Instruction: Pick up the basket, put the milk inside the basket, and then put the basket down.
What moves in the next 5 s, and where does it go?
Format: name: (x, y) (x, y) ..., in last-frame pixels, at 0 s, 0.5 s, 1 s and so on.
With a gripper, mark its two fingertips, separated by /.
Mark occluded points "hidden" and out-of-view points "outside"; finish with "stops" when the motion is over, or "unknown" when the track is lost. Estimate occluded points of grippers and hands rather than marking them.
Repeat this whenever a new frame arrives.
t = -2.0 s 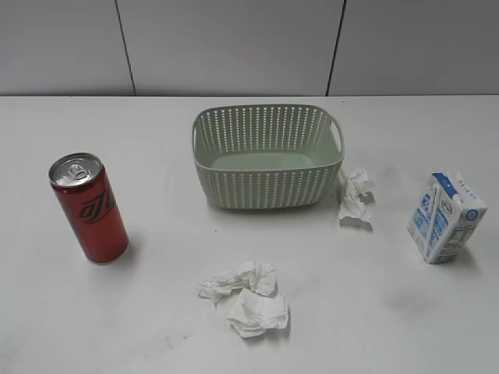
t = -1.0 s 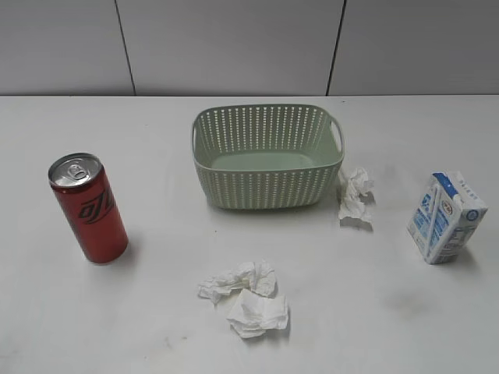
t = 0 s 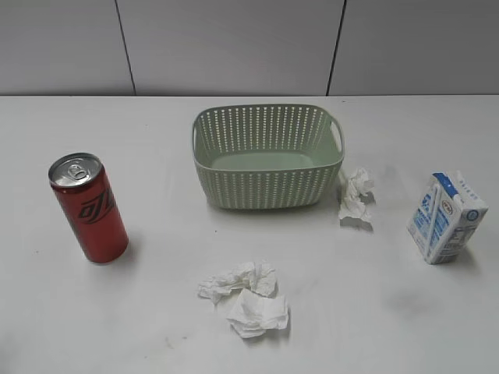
green plastic basket: (267, 156) (267, 156) (267, 156) (267, 156) (267, 156) (264, 139) (258, 110) (257, 105) (264, 140) (270, 172) (273, 201)
robot's left gripper: outside outside (52, 48)/(99, 47) (158, 112)/(200, 111) (185, 161)/(223, 160) (201, 167)/(216, 167) (210, 155)/(211, 155) (176, 90)/(176, 90) (165, 91)/(165, 91) (183, 207)/(184, 207) (180, 249)/(181, 249)

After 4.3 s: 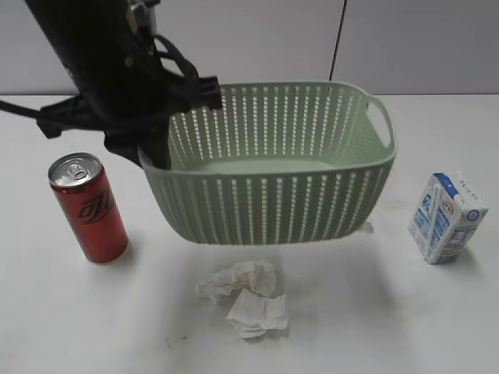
green plastic basket: (269, 162) (272, 191) (275, 219) (278, 242) (278, 242) (280, 239) (284, 234) (285, 233) (283, 231) (279, 231) (271, 242)
blue and white milk carton: (447, 217) (447, 217) (447, 217) (447, 217) (447, 217) (449, 218) (462, 183) (404, 132) (343, 154) (310, 207) (300, 223)
robot's left gripper: (165, 174)/(166, 174) (186, 240)/(186, 240) (179, 251)/(180, 251) (181, 249)/(182, 249) (181, 249)/(182, 249) (183, 247)/(184, 247) (189, 242)/(190, 242) (189, 242)/(190, 242) (186, 241)/(187, 241) (187, 232)/(187, 232) (179, 238)/(180, 238)
robot's right gripper: outside outside outside (468, 170)/outside (430, 195)/(471, 193) (434, 210)/(453, 209) (464, 173)/(486, 171) (393, 94)/(417, 89) (296, 180)/(317, 171) (291, 195)/(310, 185) (293, 164)/(336, 143)

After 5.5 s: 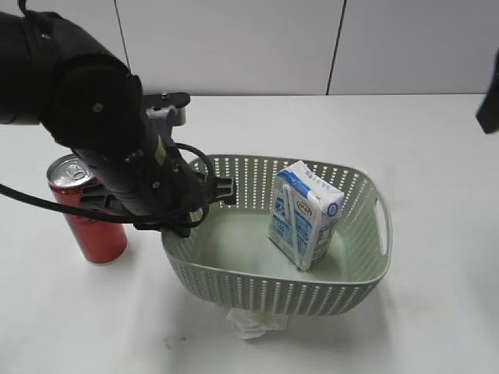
green plastic basket: (277, 235) (259, 150) (259, 135) (264, 155) (264, 161) stops
blue and white milk carton: (306, 215) (284, 131) (280, 119) (282, 141) (283, 147) stops
robot's left gripper: (184, 233)/(185, 233) (176, 154)/(176, 154) (190, 122)/(191, 121) (198, 165)/(198, 165) (180, 168)/(209, 167) (152, 41)/(182, 40) outside/(28, 17) outside outside outside outside
robot's right gripper: (485, 126)/outside outside outside outside stops

